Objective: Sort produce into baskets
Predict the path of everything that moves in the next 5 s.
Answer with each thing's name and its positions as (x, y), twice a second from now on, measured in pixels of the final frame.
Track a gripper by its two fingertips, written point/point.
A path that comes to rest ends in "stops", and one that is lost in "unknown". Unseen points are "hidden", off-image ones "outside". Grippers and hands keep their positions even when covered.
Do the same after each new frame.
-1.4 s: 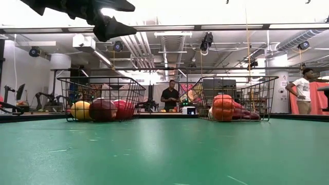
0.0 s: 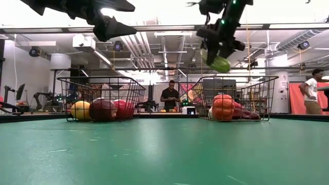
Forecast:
light green vegetable: (215, 62) (214, 79) (211, 93) (207, 105) (206, 110) stops
robot's left gripper: (135, 30)/(133, 10) (135, 32)/(135, 13) (135, 32)/(135, 12) (135, 33)/(135, 13) (134, 33)/(137, 18) (97, 18)/(94, 1) (85, 31)/(79, 14) (80, 58)/(87, 52) stops
robot's right gripper: (208, 64)/(215, 66) (207, 76)/(214, 77) (204, 91)/(211, 90) (201, 88)/(211, 88) (169, 51)/(178, 57) (219, 9)/(213, 23) outside/(250, 16) (275, 22)/(258, 31) (275, 40)/(257, 51) stops

